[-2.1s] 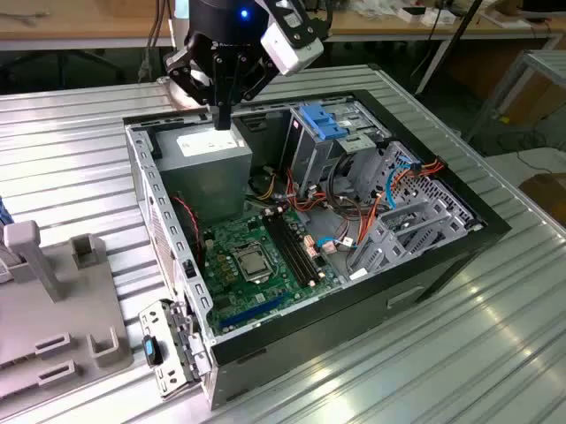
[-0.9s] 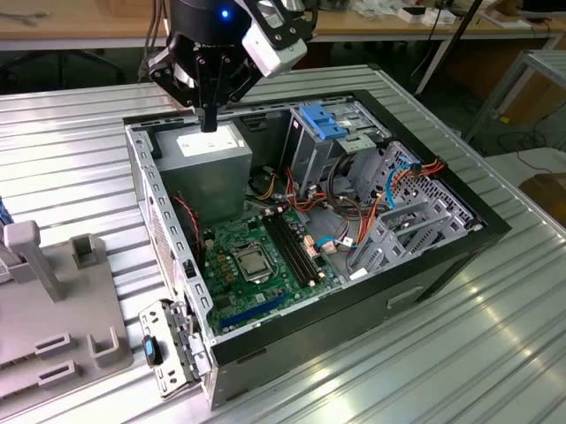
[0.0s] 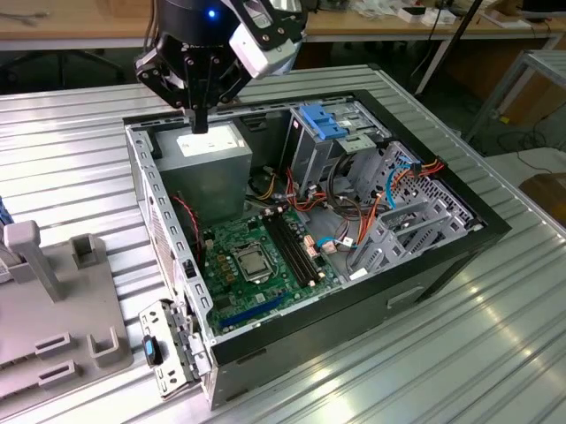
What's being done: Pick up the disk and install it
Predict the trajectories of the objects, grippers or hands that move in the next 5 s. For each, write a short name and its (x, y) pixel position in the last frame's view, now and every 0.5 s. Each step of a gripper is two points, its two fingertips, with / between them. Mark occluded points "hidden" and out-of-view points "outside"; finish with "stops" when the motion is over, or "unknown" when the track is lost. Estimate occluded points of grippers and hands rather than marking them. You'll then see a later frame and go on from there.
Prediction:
gripper: (203, 132)/(203, 132) (199, 132)/(199, 132) (194, 133)/(193, 133) (186, 135)/(185, 135) (177, 136)/(176, 136) (170, 137)/(170, 137) (164, 138)/(163, 138) (157, 139)/(156, 139) (149, 141)/(149, 141) (142, 142)/(141, 142) (134, 143)/(133, 143)

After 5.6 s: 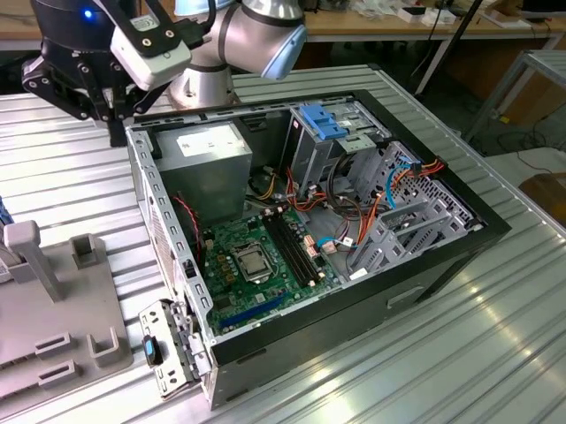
gripper: (125, 145)/(124, 145) (116, 146)/(116, 146) (109, 147)/(109, 147) (106, 147)/(106, 147) (96, 146)/(95, 147) (84, 147)/(84, 147) (69, 149)/(68, 149) (49, 152)/(48, 152) (37, 154)/(36, 154) (22, 157)/(21, 157) (1, 160)/(0, 160)

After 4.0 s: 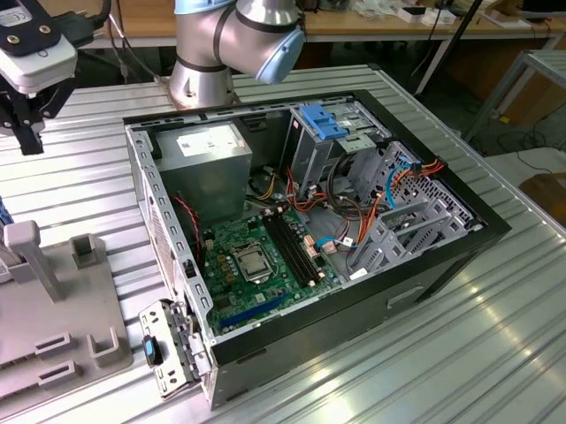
gripper: (37, 154)/(36, 154) (22, 157)/(21, 157) (1, 160)/(0, 160) outside outside outside outside outside outside outside outside

